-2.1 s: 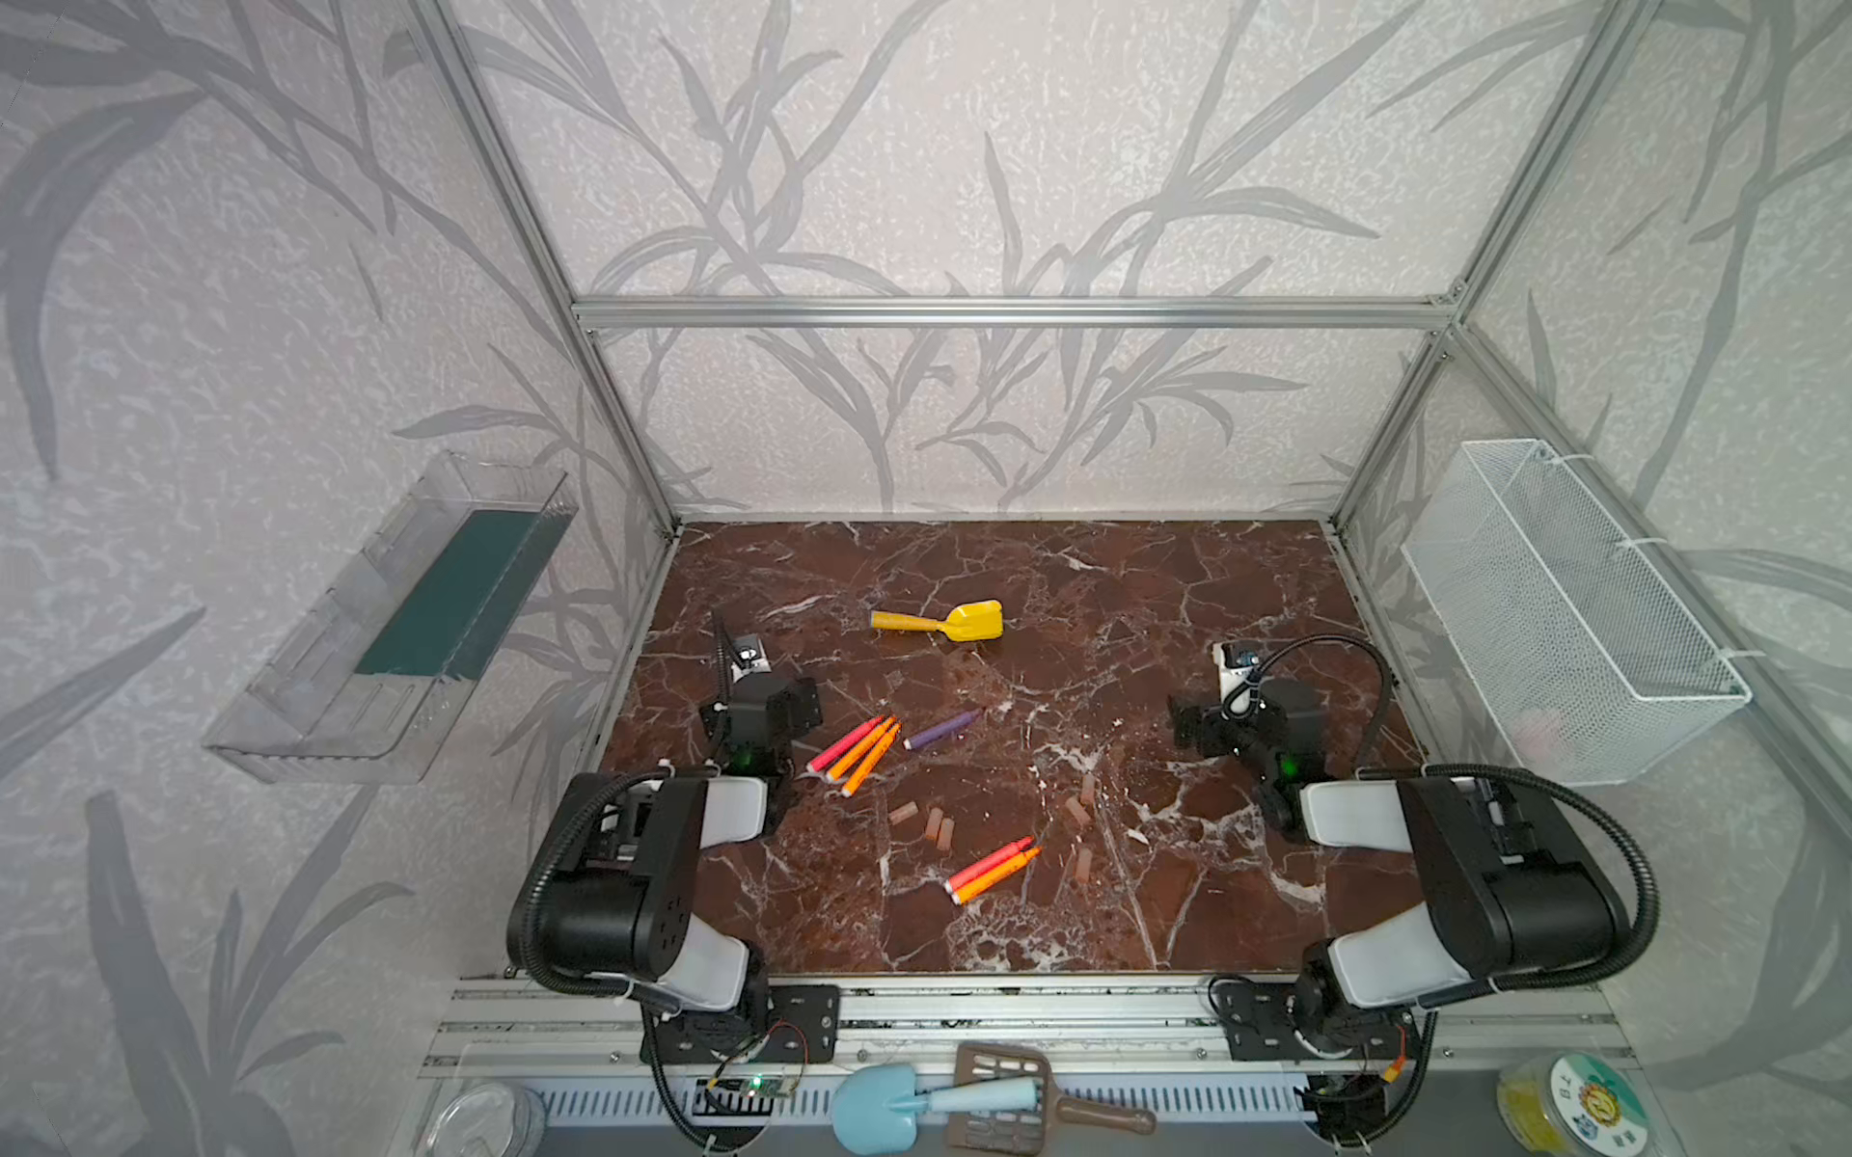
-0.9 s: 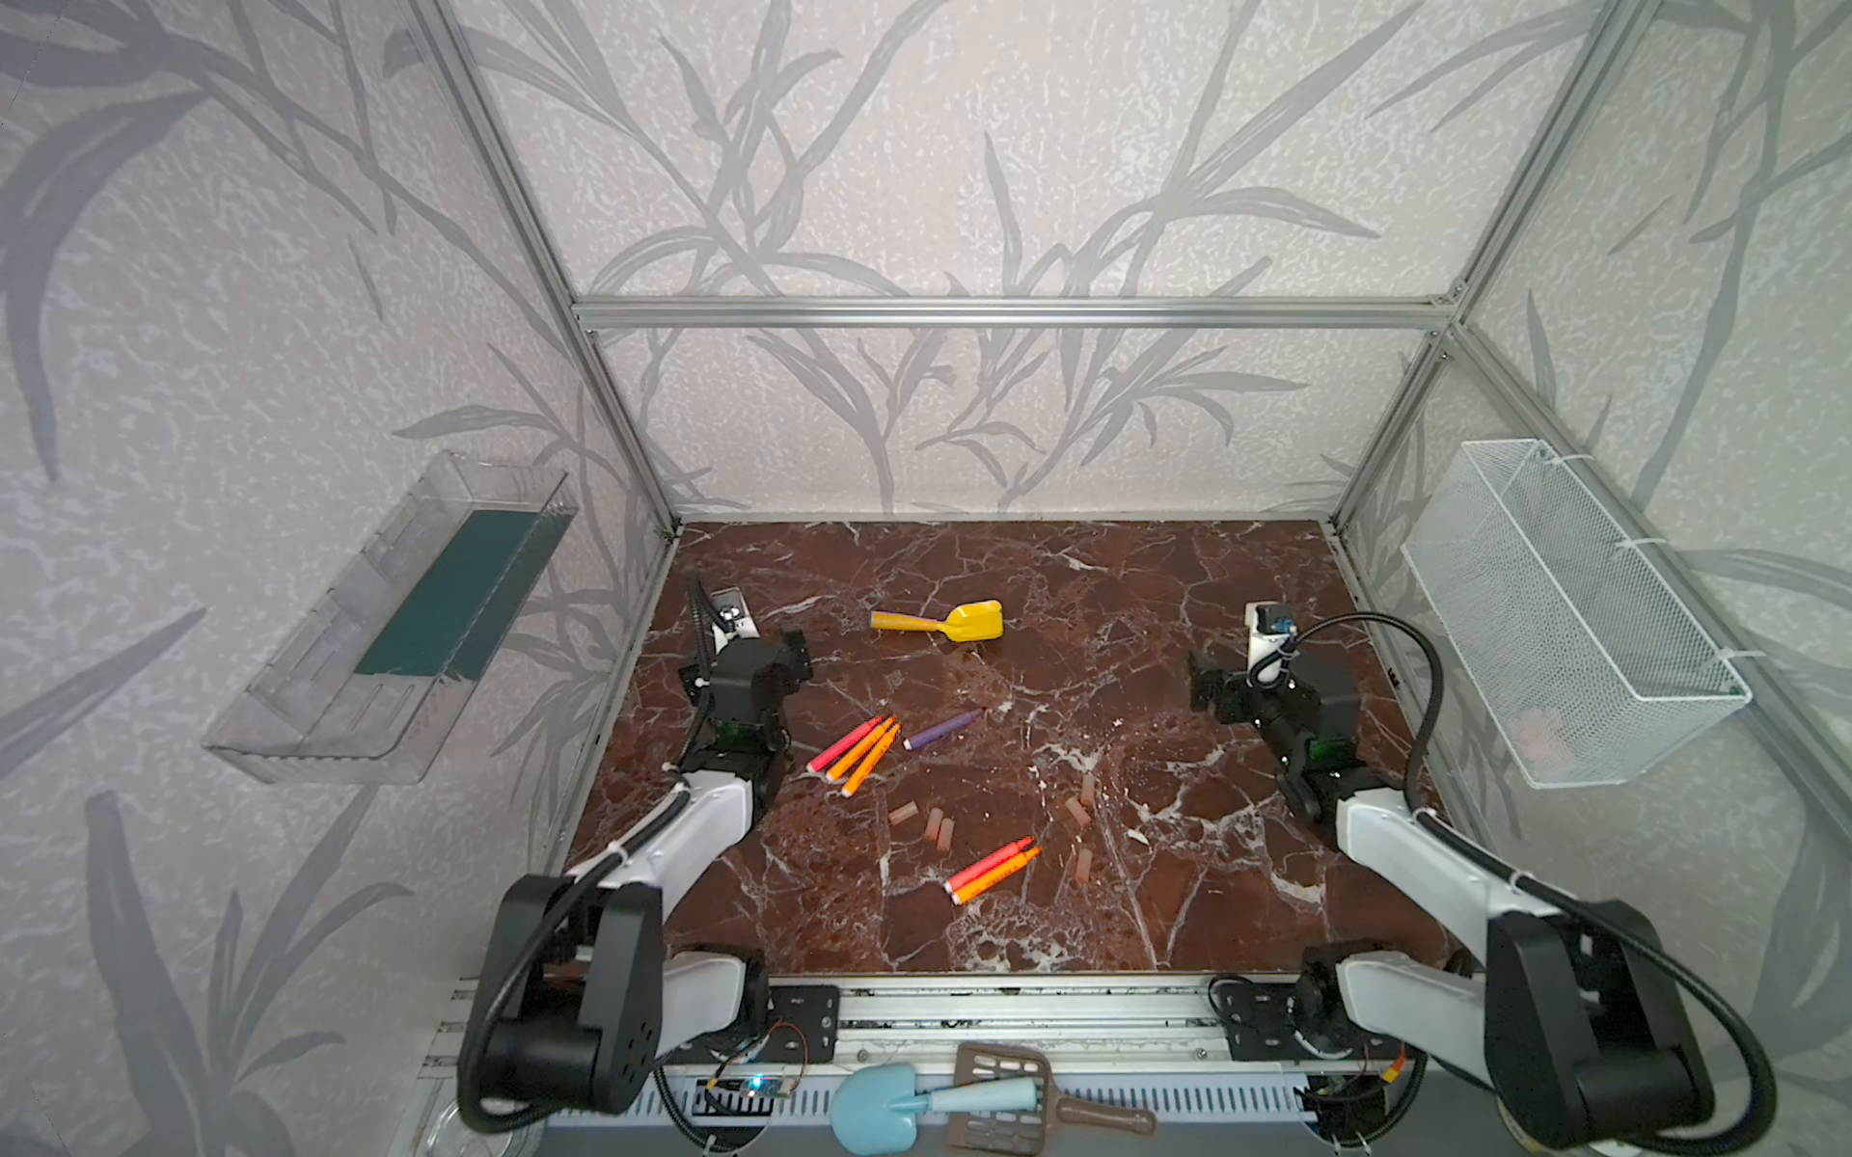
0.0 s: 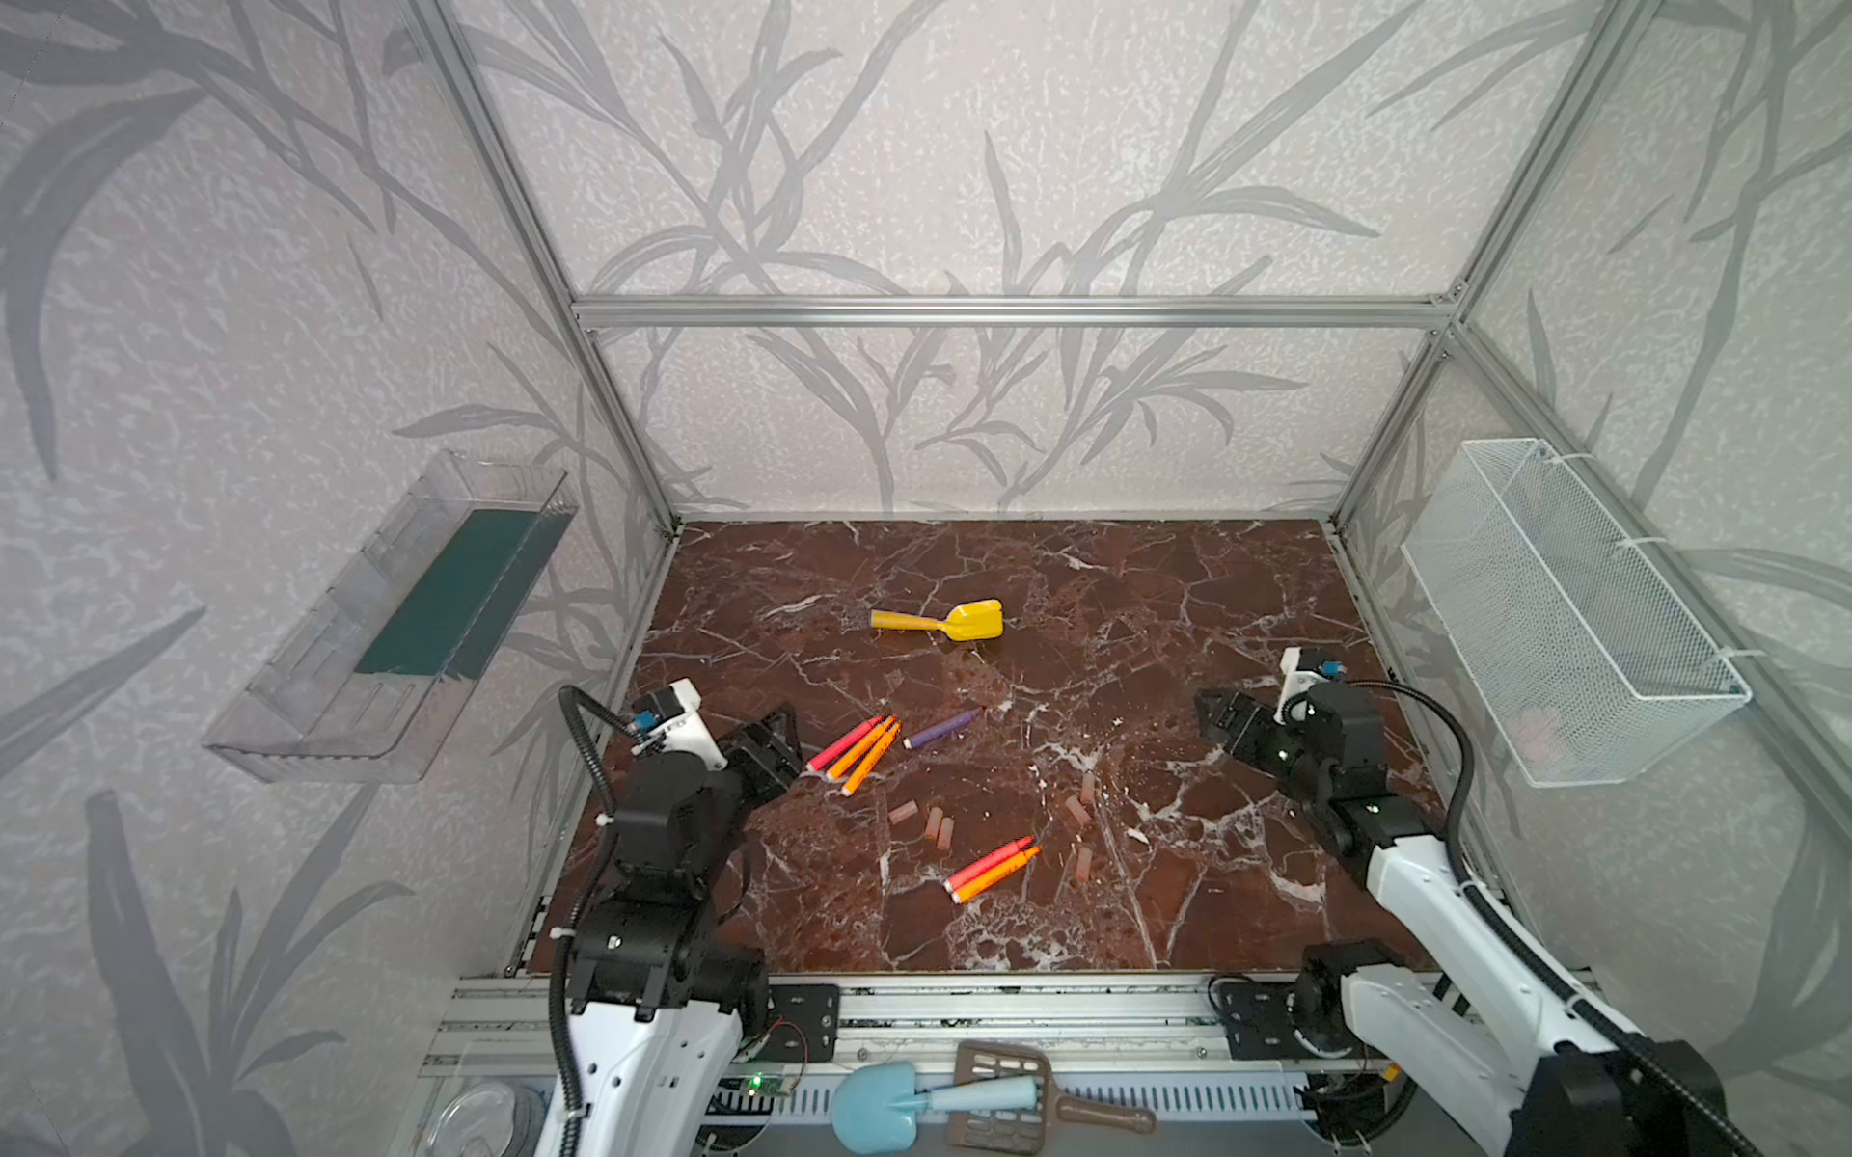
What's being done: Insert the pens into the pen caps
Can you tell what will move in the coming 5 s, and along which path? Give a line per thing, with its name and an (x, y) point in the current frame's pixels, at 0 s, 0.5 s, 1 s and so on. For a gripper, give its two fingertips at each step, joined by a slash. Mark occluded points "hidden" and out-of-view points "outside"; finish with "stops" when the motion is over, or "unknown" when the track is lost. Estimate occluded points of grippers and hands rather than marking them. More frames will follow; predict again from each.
orange pen: (995, 876) (995, 876) (995, 876) hidden hidden hidden hidden (1050, 794) (1056, 795) (1059, 795) (1047, 779)
left gripper: (781, 706)/(802, 749) (939, 799)/(942, 839) (1003, 859)/(1016, 888) (1003, 868)/(1021, 897) (988, 869)/(1004, 893) (996, 867)/(1007, 882) (1018, 844)/(1029, 853) (1036, 816)/(1050, 821) (1038, 816)/(1052, 823) (1039, 816)/(1053, 824) (1029, 801)/(1044, 808)
right gripper: (1201, 723)/(1201, 691) (1225, 738)/(1235, 704) (1218, 744)/(1230, 712) (1218, 740)/(1230, 709) (1218, 740)/(1230, 709) (1208, 744)/(1218, 712) (1160, 770)/(1161, 737) (1100, 803)/(1091, 769) (1081, 810)/(1076, 782) stops

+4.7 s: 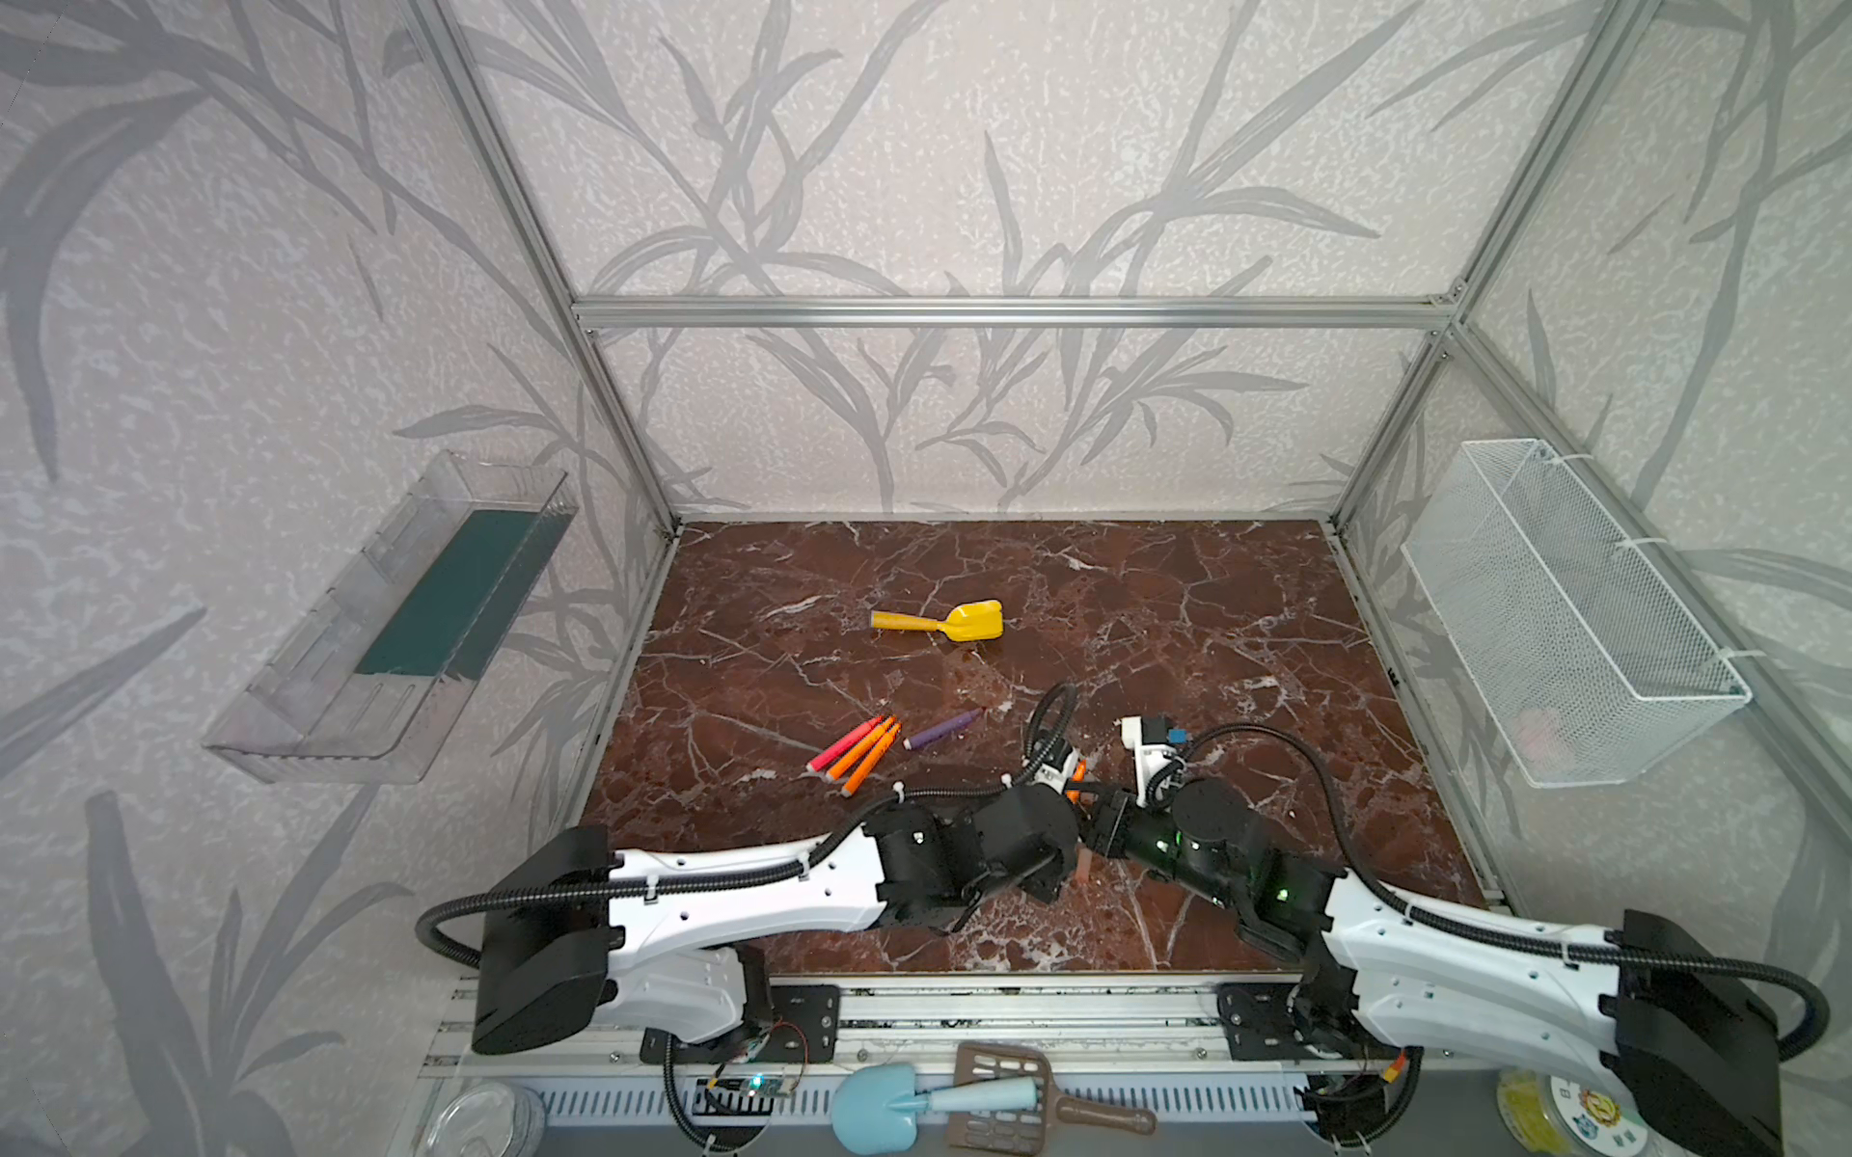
orange pen: (1059, 795) (1039, 769) (1019, 742) (991, 717) (950, 695) (917, 677) (917, 677) (917, 677) (917, 677) (920, 686) (995, 758)
left gripper: (1039, 816)/(1053, 824) (1022, 791)/(1038, 798) (1005, 767)/(1022, 771) (980, 744)/(997, 746) (940, 723)/(958, 724) (909, 706)/(926, 706) (909, 706)/(926, 706) (909, 706)/(926, 706) (909, 706)/(926, 706) (915, 714)/(932, 714) (990, 787)/(1010, 787)
right gripper: (1071, 810)/(1068, 784) (1074, 814)/(1068, 786) (1077, 819)/(1068, 788) (1080, 828)/(1072, 797) (1081, 845)/(1081, 815) (1075, 865)/(1087, 840) (1065, 871)/(1092, 857) (1072, 868)/(1092, 864) (1074, 861)/(1089, 856) (1088, 842)/(1100, 833) (1120, 804)/(1123, 790)

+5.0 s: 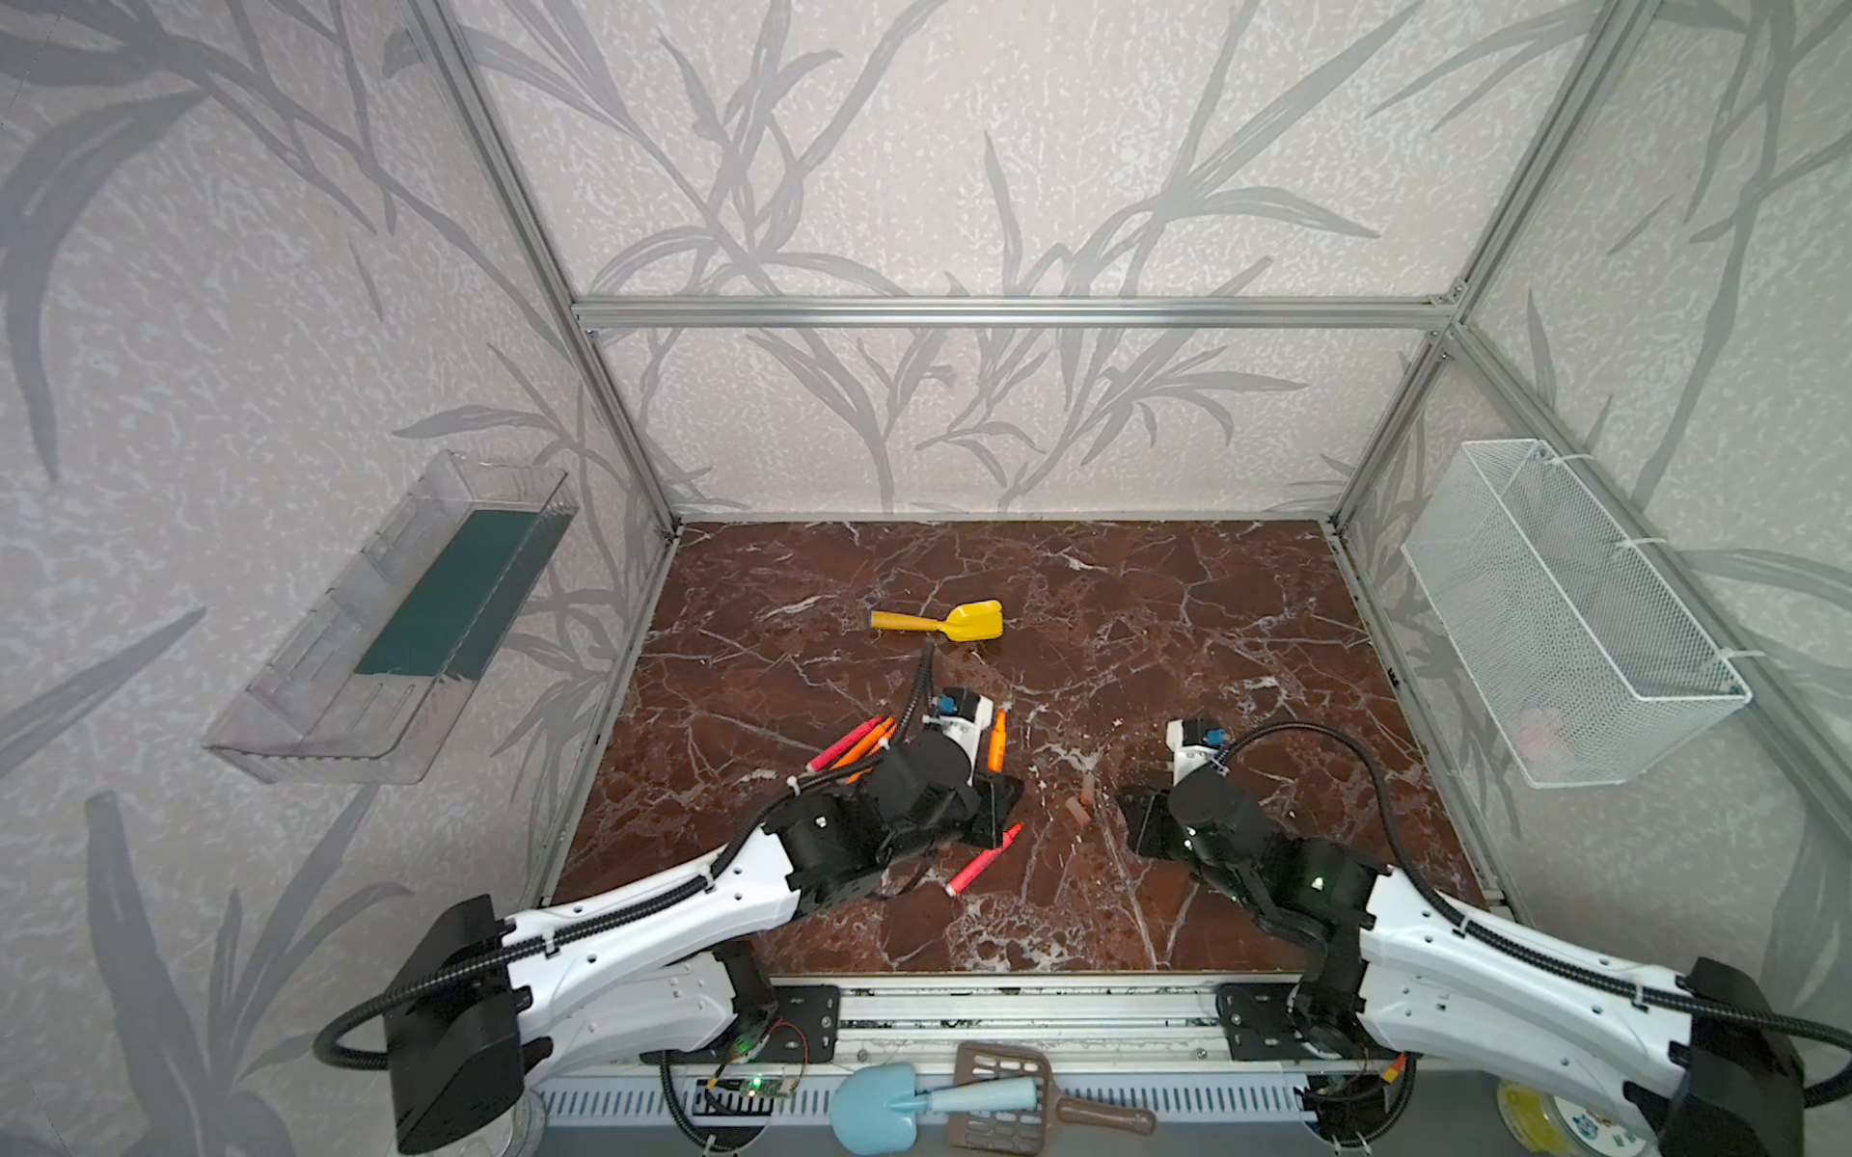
orange pen: (995, 758) (1021, 786) (1047, 814) (1068, 835) (1070, 832) (1072, 829) stops
left gripper: (990, 787)/(1010, 787) (1016, 814)/(1037, 815) (1041, 840)/(1064, 843) (1062, 861)/(1085, 864) (1064, 858)/(1087, 863) (1065, 856)/(1088, 861) (1065, 856)/(1088, 859) (1067, 853)/(1090, 859) stops
right gripper: (1120, 804)/(1123, 790) (1114, 789)/(1118, 774) (1107, 773)/(1112, 759) (1101, 760)/(1106, 746) (1092, 756)/(1097, 742) (1087, 756)/(1093, 741) (1085, 758)/(1091, 743) (1082, 764)/(1088, 751) (1091, 772)/(1097, 760) stops

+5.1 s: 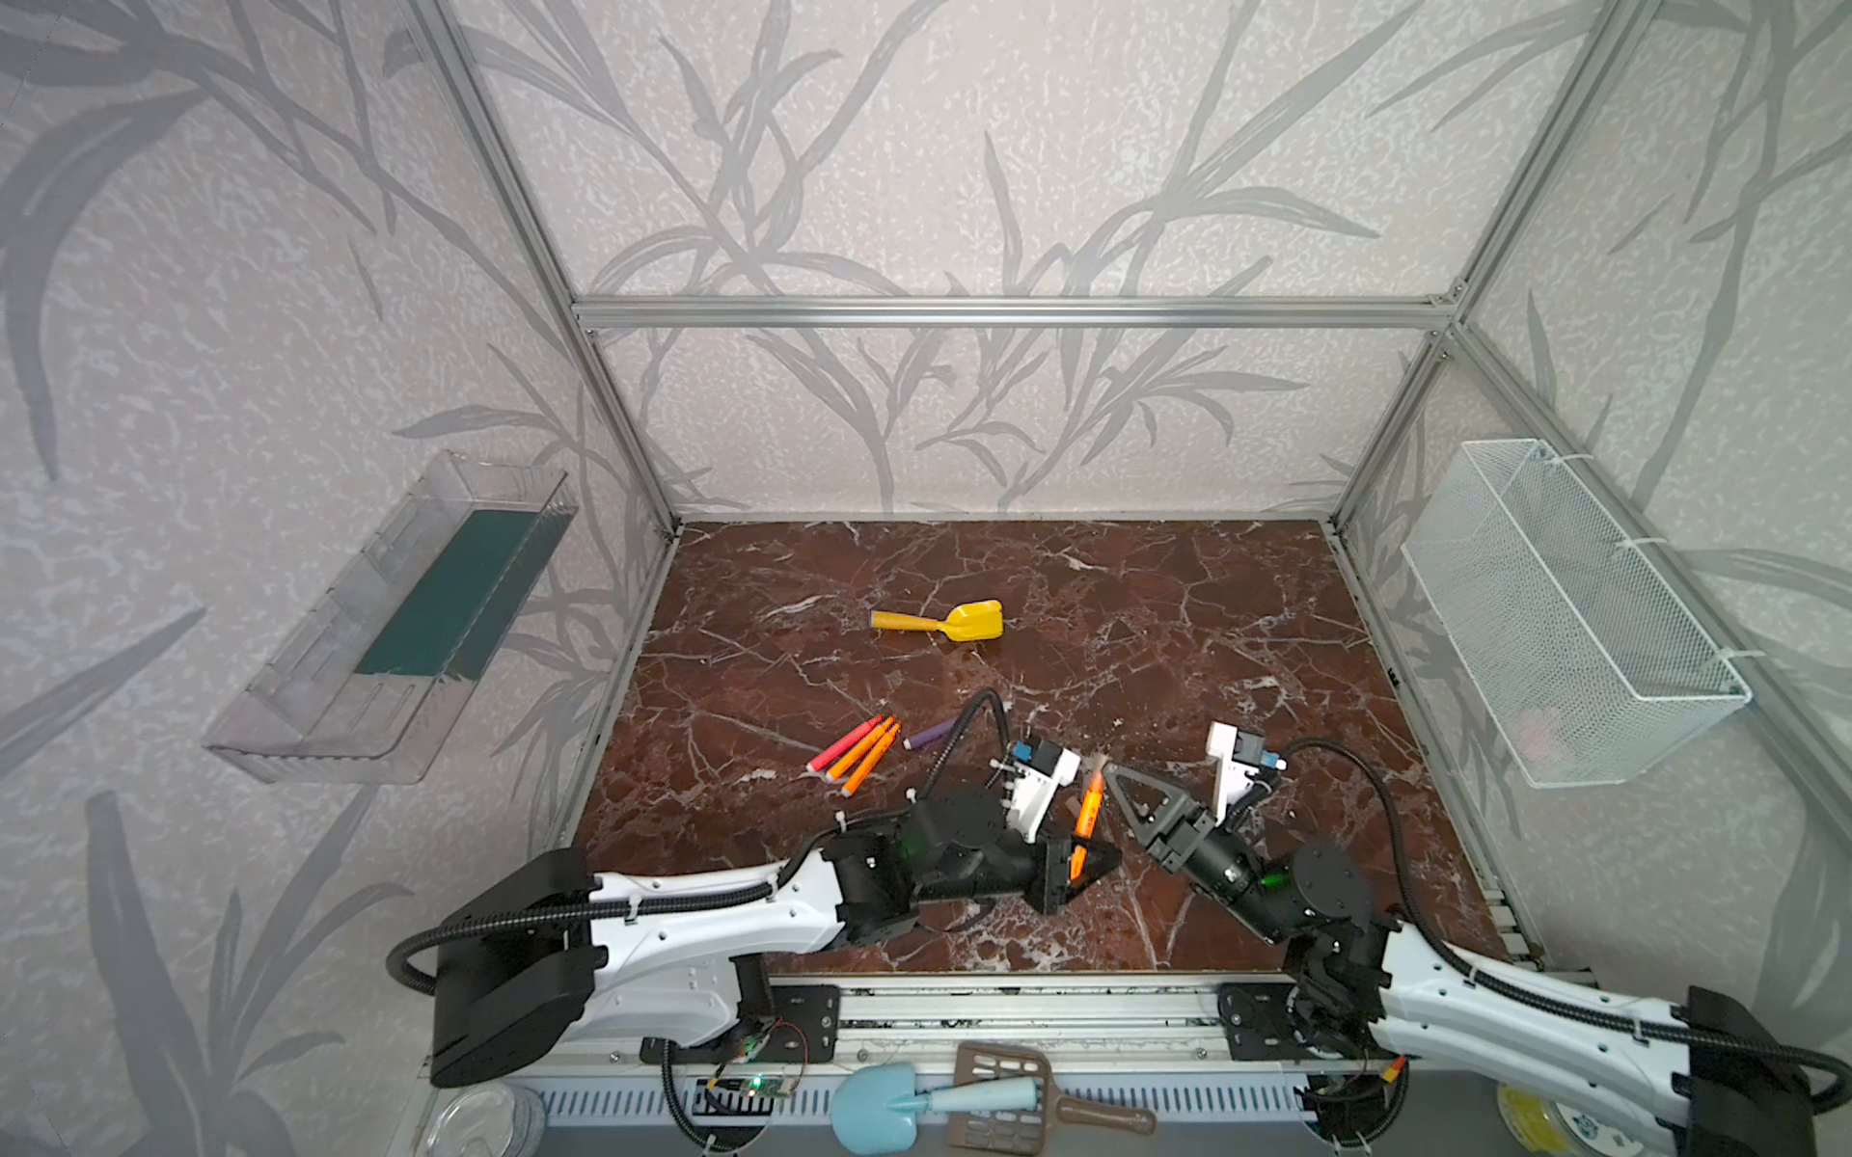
orange pen: (1085, 824) (1056, 781) (1045, 781) (1053, 782) (1052, 783) (1046, 776) (1039, 774) (1027, 787) (1034, 787) (1043, 792) (1051, 790)
translucent pink pen cap: (1100, 769) (1062, 723) (1053, 729) (1062, 733) (1062, 736) (1060, 730) (1058, 729) (1053, 746) (1062, 748) (1068, 753) (1078, 746)
left gripper: (1079, 848)/(1100, 856) (1053, 798)/(1074, 804) (1042, 801)/(1062, 807) (1047, 802)/(1068, 810) (1043, 803)/(1066, 809) (1035, 794)/(1056, 802) (1026, 791)/(1046, 801) (1013, 801)/(1033, 813) (1019, 801)/(1039, 815) (1030, 808)/(1050, 821) (1036, 809)/(1056, 821)
right gripper: (1102, 775)/(1108, 764) (1094, 798)/(1108, 781) (1088, 723)/(1100, 706) (1061, 733)/(1062, 711) (1059, 737)/(1062, 720) (1059, 734)/(1064, 716) (1058, 735)/(1063, 717) (1053, 752)/(1062, 735) (1059, 754)/(1068, 739) (1067, 760)/(1074, 742) (1064, 778)/(1073, 756)

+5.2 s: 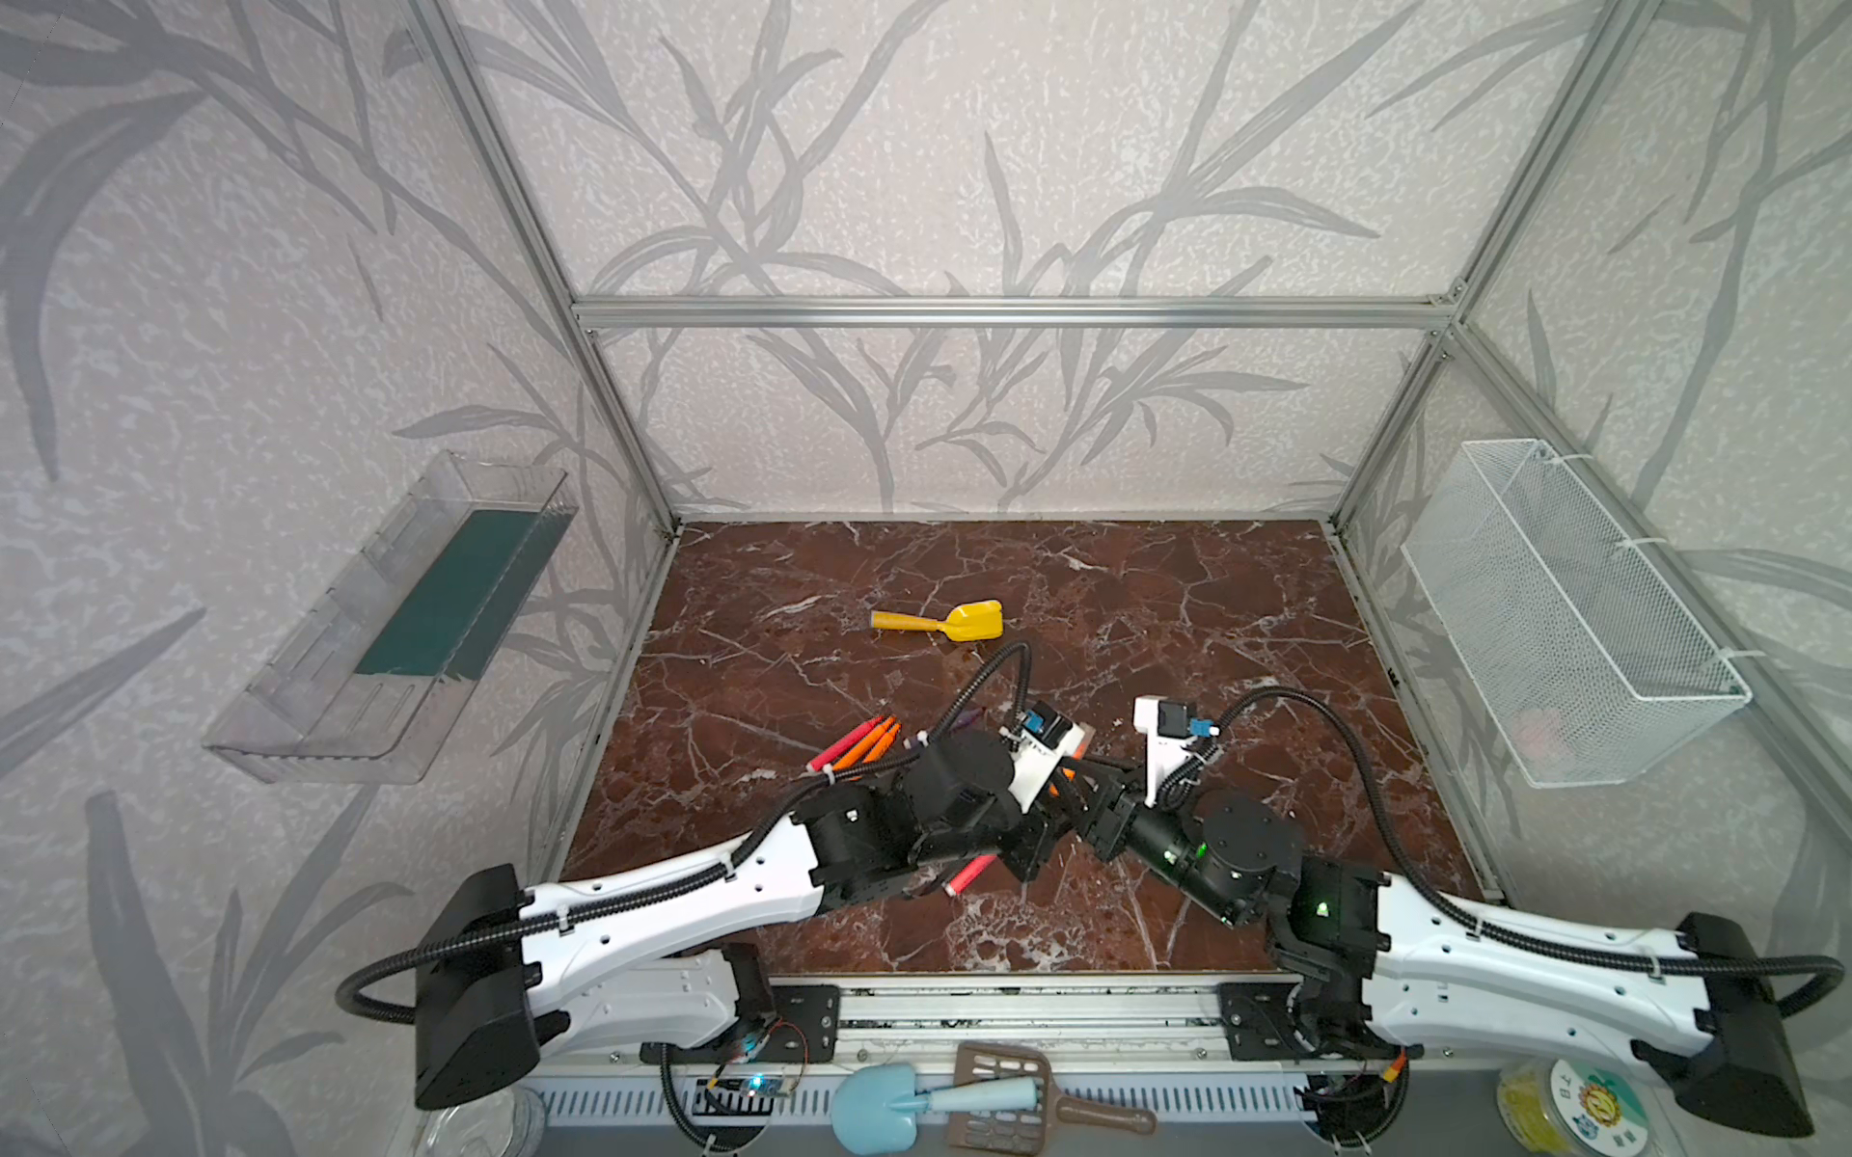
orange pen: (1053, 787) (1093, 794) (1139, 811) (1171, 832) (1172, 836) (1172, 836) (1172, 836) (1172, 836) (1172, 836) hidden hidden
pink pen: (984, 859) (984, 859) (984, 859) (984, 859) (984, 859) (984, 859) hidden hidden hidden hidden (1050, 813)
translucent pink pen cap: (1082, 740) (1117, 742) hidden hidden hidden (1186, 790) (1186, 790) (1186, 790) (1186, 790) hidden hidden
left gripper: (1036, 807)/(1056, 819) (1041, 804)/(1070, 813) (1019, 809)/(1054, 819) (975, 822)/(1013, 833) (958, 827)/(995, 842) (967, 842)/(1001, 859) (969, 850)/(998, 874) (967, 853)/(989, 876) (970, 857)/(985, 873) (994, 849)/(1006, 860) (1029, 833)/(1043, 842)
right gripper: (1059, 787)/(1071, 764) (1096, 784)/(1107, 765) (1137, 795)/(1152, 783) (1166, 815)/(1186, 810) (1169, 816)/(1189, 810) (1172, 807)/(1181, 772) (1172, 804)/(1172, 772) (1169, 802)/(1169, 770) (1169, 801)/(1169, 769) (1138, 814)/(1134, 783) (1087, 835)/(1076, 805)

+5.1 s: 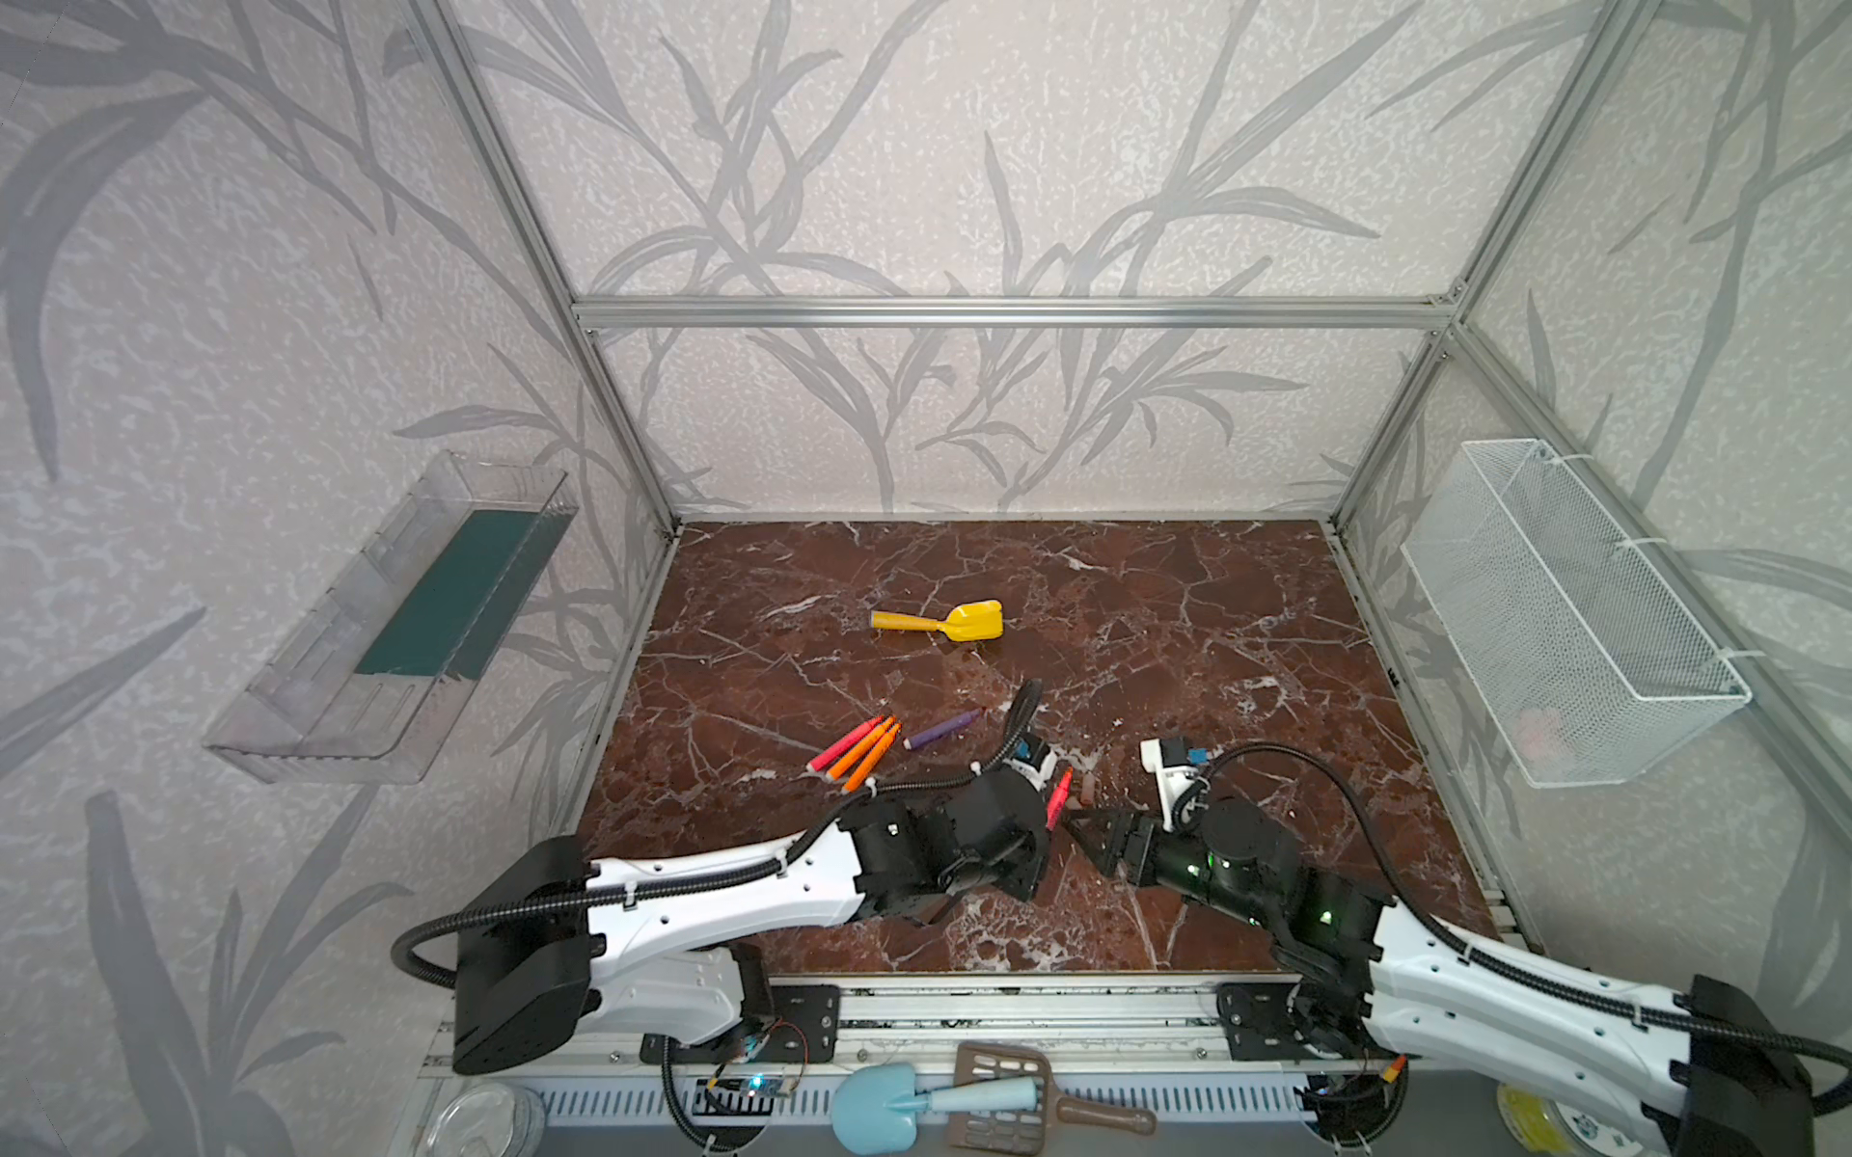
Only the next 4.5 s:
pink pen: (1050, 813) (1056, 813) (1052, 818) (1049, 822) (1045, 827) (1026, 831) (1020, 829) (1006, 807) (981, 784) (979, 786)
left gripper: (1036, 830)/(1050, 839) (1036, 827)/(1050, 839) (1033, 832)/(1048, 844) (1030, 837)/(1045, 848) (1027, 842)/(1042, 853) (1009, 845)/(1024, 857) (1003, 845)/(1017, 856) (993, 828)/(1008, 836) (972, 810)/(989, 813) (970, 812)/(987, 815)
right gripper: (1077, 839)/(1065, 810) (1062, 824)/(1065, 798) (1060, 825)/(1064, 799) (1058, 826)/(1063, 800) (1056, 827)/(1062, 801) (1041, 839)/(1047, 813) (1037, 839)/(1042, 812) (1056, 835)/(1055, 806) (1105, 819)/(1106, 791) (1076, 819)/(1095, 801)

